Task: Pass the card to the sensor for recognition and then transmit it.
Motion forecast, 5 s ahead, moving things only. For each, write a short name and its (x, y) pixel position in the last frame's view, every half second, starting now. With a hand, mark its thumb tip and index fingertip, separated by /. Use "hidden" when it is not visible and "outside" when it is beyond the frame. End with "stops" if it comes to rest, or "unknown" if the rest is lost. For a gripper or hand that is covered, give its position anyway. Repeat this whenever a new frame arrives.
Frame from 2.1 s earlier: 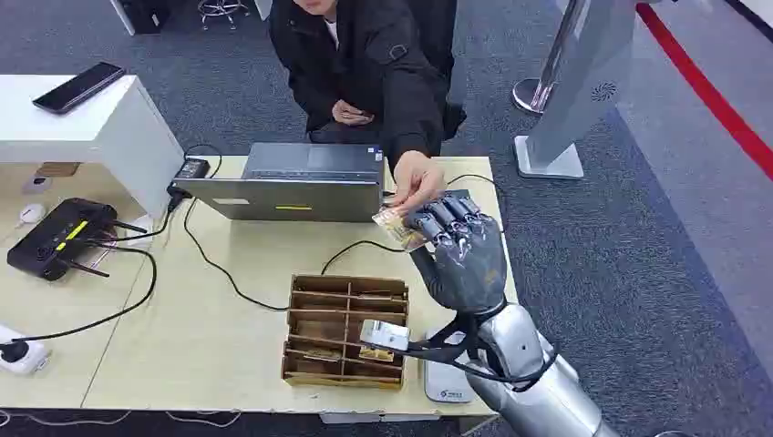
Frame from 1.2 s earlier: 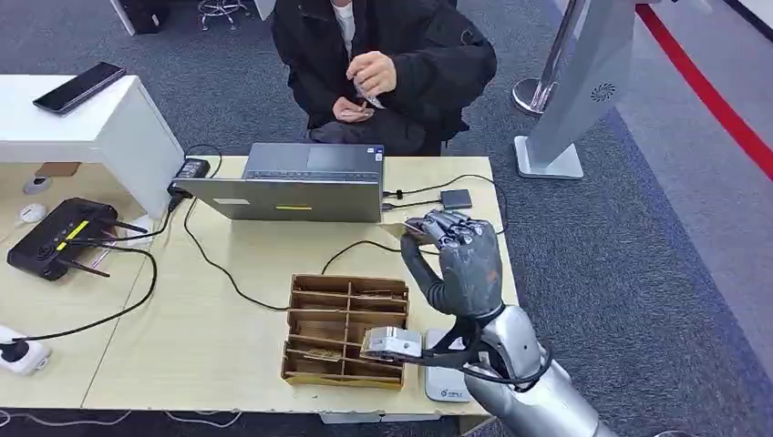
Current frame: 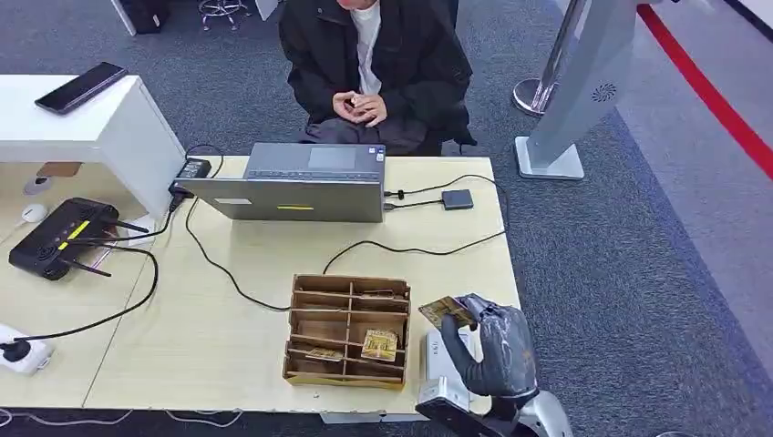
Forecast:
yellow printed card: (447, 314) (447, 331) (447, 342) (450, 352) (452, 357) (453, 356) (455, 353) (458, 352) (461, 351) (467, 346) (474, 340)
small stack of yellow cards: hidden (345, 93) (335, 91) hidden hidden hidden (310, 94) (326, 104) (347, 112) stops
robot hand: (448, 319)/(457, 301) (446, 336)/(458, 317) (446, 348)/(458, 328) (449, 357)/(461, 337) (451, 362)/(463, 342) (451, 361)/(463, 342) (454, 358)/(465, 339) (458, 355)/(469, 337) (462, 356)/(473, 337) (467, 351)/(478, 333) (473, 345)/(484, 327)
human hand on the left: (354, 94)/(365, 113) (345, 88)/(356, 107) (329, 84)/(341, 100) (307, 85)/(317, 100) (296, 84)/(303, 98) (297, 81)/(303, 96) (304, 83)/(313, 99) (323, 97)/(330, 111) (350, 108)/(355, 118) (357, 109)/(361, 119) (357, 108)/(362, 118)
human hand on the right: (355, 98)/(350, 111) (350, 97)/(342, 111) (336, 98)/(326, 109) (313, 92)/(306, 101) (301, 86)/(295, 95) (302, 87)/(295, 96) (310, 98)/(303, 107) (330, 105)/(323, 115) (354, 109)/(348, 121) stops

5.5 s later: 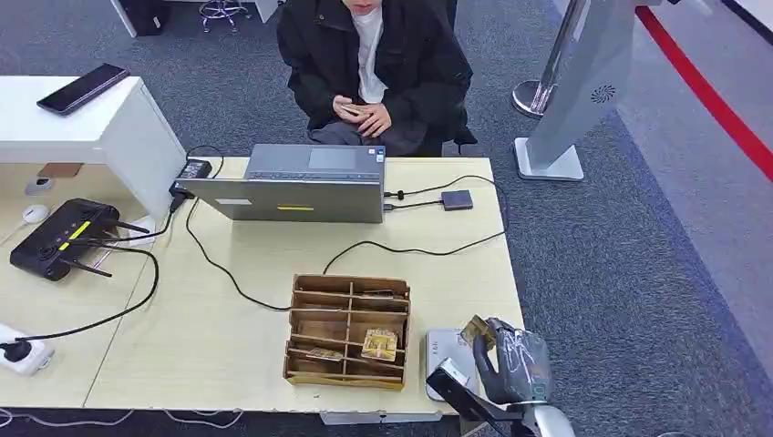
yellow printed card: (481, 333) (486, 316) (485, 303) (478, 287) (464, 266) (446, 246) (435, 240) hidden (349, 100) (347, 113) hidden
robot hand: (478, 339)/(489, 322) (483, 322)/(494, 307) (483, 310)/(494, 294) (477, 293)/(486, 278) (462, 273)/(470, 259) (446, 253)/(455, 238) (429, 252)/(442, 223) (410, 270)/(437, 193) (395, 281)/(430, 199) (377, 303)/(410, 218) (363, 326)/(380, 240)
human hand on the right: (359, 107)/(354, 118) (384, 98)/(393, 118) (416, 166)/(440, 170) (425, 202)/(457, 208) (422, 209)/(450, 242) (418, 226)/(423, 261) (415, 221)/(414, 241) (395, 161)/(407, 183) (352, 98)/(348, 112) (351, 110)/(347, 121) (353, 112)/(349, 124)

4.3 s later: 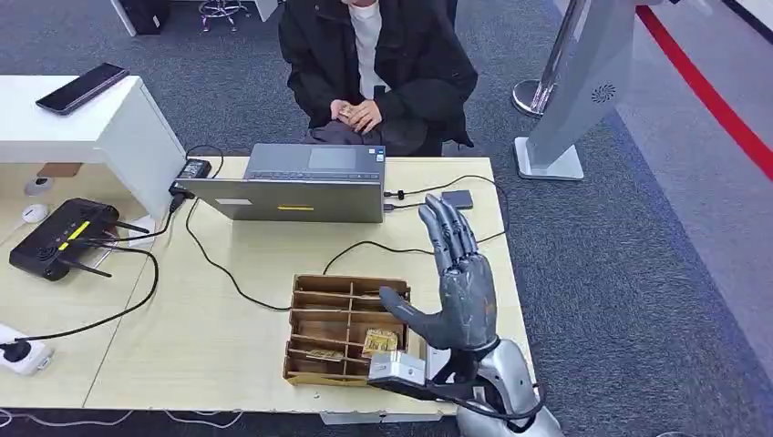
robot hand: (384, 292)/(423, 208) (367, 320)/(391, 233) (357, 334)/(363, 250) (351, 338)/(343, 258) (356, 328)/(340, 254) (365, 326)/(345, 255) (370, 326)/(347, 257) (370, 322)/(349, 261) (371, 319)/(350, 267) (372, 318)/(352, 271) (373, 317)/(354, 274)

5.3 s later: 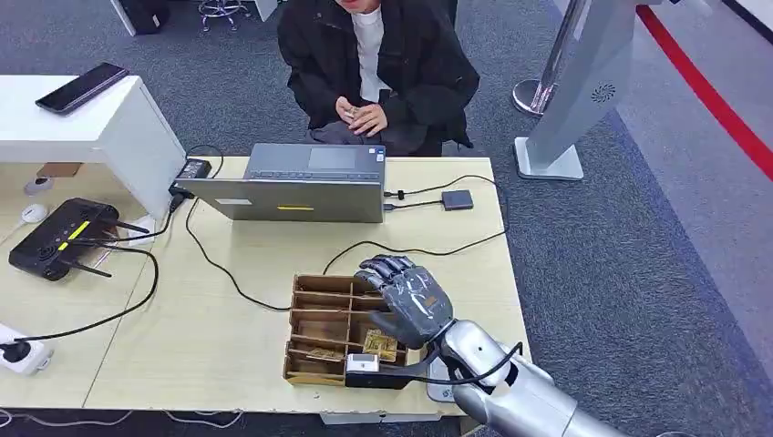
yellow printed card: (378, 297) (378, 297) (378, 297) (378, 298) (379, 300) (379, 298) (380, 292) (384, 285) (384, 268) (385, 235) (382, 203)
robot hand: (373, 316)/(355, 276) (371, 316)/(355, 275) (371, 314)/(357, 282) (370, 311)/(361, 288) (370, 307)/(366, 292) (368, 303)/(367, 293) (367, 301)/(367, 289) (370, 303)/(371, 291) (371, 294)/(374, 282) (371, 260)/(373, 249) (370, 221)/(373, 209)
human hand on the left: (353, 109)/(356, 121) (353, 109)/(356, 121) (353, 109)/(356, 121) (353, 109)/(356, 121) (353, 109)/(356, 121) (353, 109)/(356, 121) (353, 109)/(356, 121) (354, 109)/(358, 121) (355, 109)/(364, 120) (354, 108)/(372, 118) (354, 109)/(373, 119)
human hand on the right: (355, 111)/(349, 126) (355, 111)/(349, 126) (355, 111)/(349, 126) (355, 111)/(349, 126) (355, 111)/(349, 126) (355, 111)/(349, 126) (355, 111)/(349, 126) (357, 105)/(351, 121) (372, 109)/(372, 120) (397, 143)/(412, 141) (394, 184)/(423, 182)

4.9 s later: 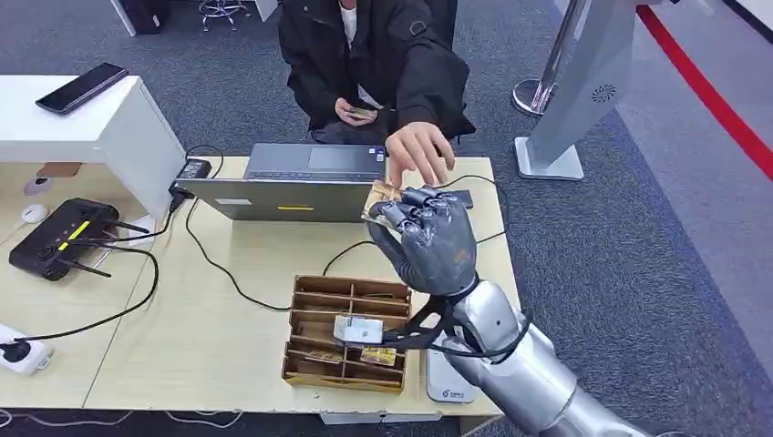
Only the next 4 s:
yellow printed card: (382, 204) (384, 199) (397, 155) (350, 107) (353, 109) stops
robot hand: (370, 223)/(372, 211) (370, 214)/(376, 198) (378, 223)/(374, 167) (371, 238)/(383, 151) (360, 302)/(395, 183) (435, 301)/(408, 217) (483, 303)/(418, 239) stops
human hand on the left: (354, 109)/(373, 118) (353, 109)/(372, 120) (355, 107)/(372, 117) (341, 104)/(356, 118) stops
human hand on the right: (396, 185)/(429, 182) (383, 182)/(397, 182) (394, 140)/(411, 153) (359, 103)/(351, 118) (361, 98)/(354, 117) (362, 104)/(355, 119) stops

